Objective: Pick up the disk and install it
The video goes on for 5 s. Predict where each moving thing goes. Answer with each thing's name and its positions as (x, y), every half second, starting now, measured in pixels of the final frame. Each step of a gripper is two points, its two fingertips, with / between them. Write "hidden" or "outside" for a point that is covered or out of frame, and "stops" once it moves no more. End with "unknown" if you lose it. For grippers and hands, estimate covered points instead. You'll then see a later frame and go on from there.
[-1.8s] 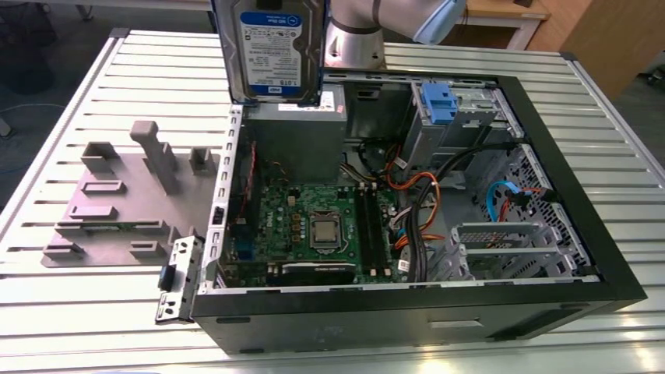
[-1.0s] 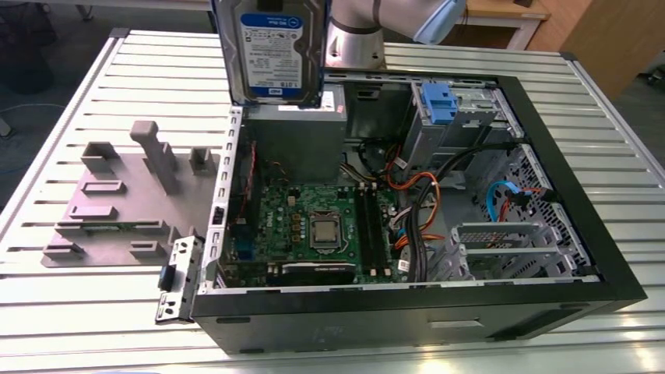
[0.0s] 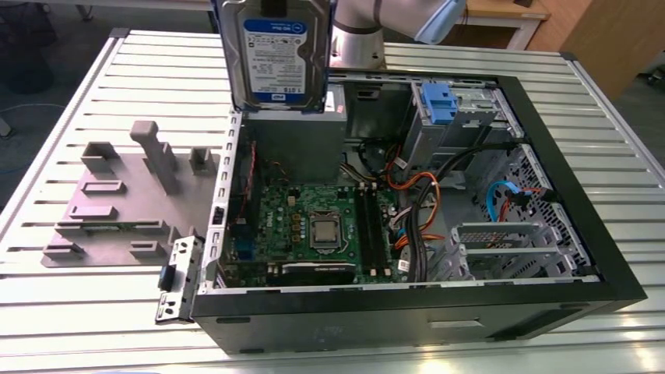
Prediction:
hard disk in blue caddy: (277, 51) (281, 52) (286, 53) (295, 54) (304, 55) (315, 56) (325, 56) (336, 57) (344, 57) (353, 57) (362, 57)
black robot gripper: (274, 16)/(275, 3) (278, 17)/(279, 4) (285, 18)/(286, 5) (295, 18)/(295, 6) (306, 19)/(306, 6) (318, 19)/(317, 7) (330, 20)/(329, 8) (342, 21)/(341, 8) (352, 21)/(351, 9) (362, 22)/(360, 9) (372, 23)/(370, 9)

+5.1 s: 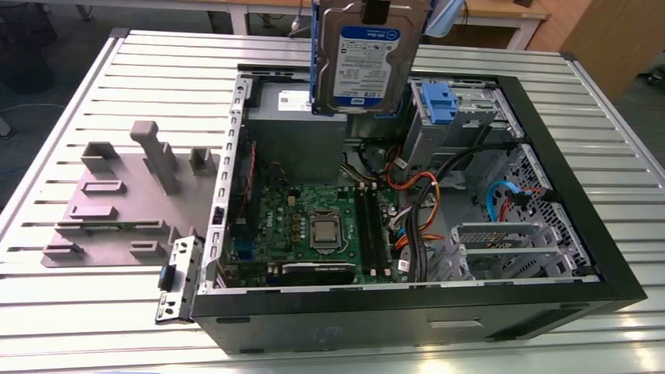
hard disk in blue caddy: (364, 57) (365, 58) (366, 59) (368, 60) (369, 61) (371, 67) (372, 73) (374, 78) (376, 79) stops
black robot gripper: (374, 23)/(372, 9) (376, 24)/(374, 11) (377, 25)/(375, 12) (379, 27)/(377, 13) (380, 28)/(378, 15) (383, 35)/(380, 21) (384, 41)/(382, 26) (386, 46)/(383, 30) (387, 47)/(385, 32) stops

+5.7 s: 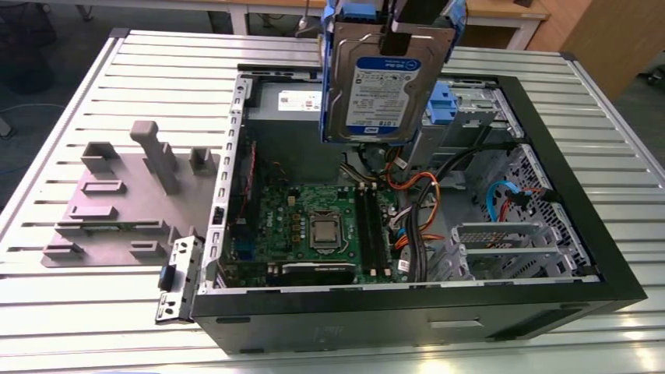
hard disk in blue caddy: (381, 84) (384, 87) (386, 88) (387, 90) (387, 91) (390, 95) (392, 98) (395, 102) (397, 106) (401, 112) (405, 118)
black robot gripper: (393, 53)/(391, 37) (396, 56)/(393, 40) (398, 58)/(395, 42) (400, 60)/(396, 43) (401, 61)/(398, 44) (404, 65)/(400, 48) (407, 69)/(403, 52) (410, 73)/(406, 56) (413, 77)/(409, 59) (417, 83)/(413, 65) (421, 90)/(417, 71)

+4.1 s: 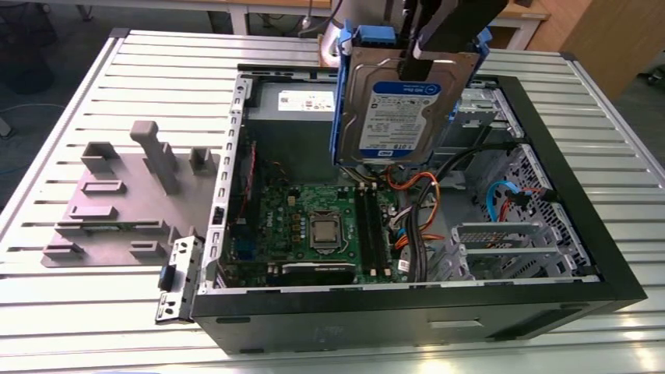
hard disk in blue caddy: (398, 107) (402, 113) (405, 119) (410, 128) (415, 137) (420, 146) (426, 156) (430, 164) (436, 170) (443, 177) (451, 181)
black robot gripper: (414, 78)/(409, 60) (418, 85)/(414, 66) (422, 91)/(418, 73) (427, 102)/(423, 82) (433, 112)/(428, 92) (439, 123)/(434, 102) (446, 136)/(440, 114) (451, 144)/(445, 121) (458, 152)/(451, 129) (466, 160)/(459, 136) (475, 166)/(468, 141)

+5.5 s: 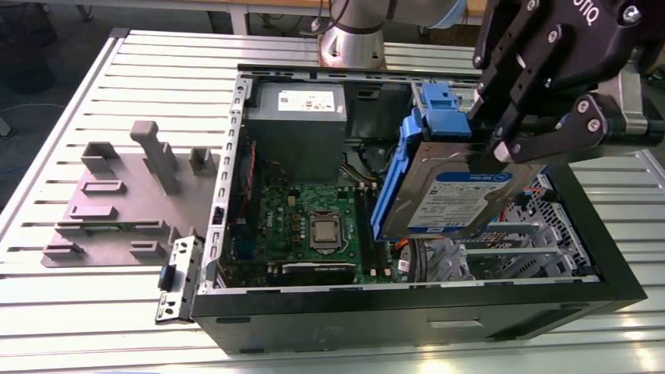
hard disk in blue caddy: (460, 183) (473, 184) (487, 184) (500, 185) (510, 185) (514, 185) (517, 185) (519, 185) (521, 185) stops
black robot gripper: (486, 169)/(478, 144) (501, 170)/(492, 145) (516, 170)/(507, 145) (531, 170)/(521, 145) (542, 171)/(532, 146) (547, 171)/(536, 146) (550, 171)/(540, 146) (553, 171)/(542, 146) (555, 171)/(544, 146) (558, 171)/(546, 146) (561, 171)/(549, 146)

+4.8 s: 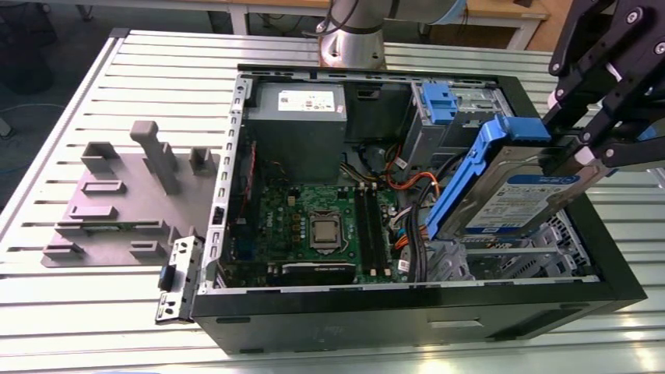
hard disk in blue caddy: (525, 185) (529, 185) (532, 184) (536, 184) (540, 184) (546, 184) (553, 185) (559, 186) stops
black robot gripper: (559, 171)/(548, 146) (563, 171)/(551, 146) (567, 171)/(555, 146) (571, 171)/(559, 146) (575, 171)/(563, 146) (582, 172)/(570, 147) (590, 173)/(578, 148) (597, 175)/(585, 150) stops

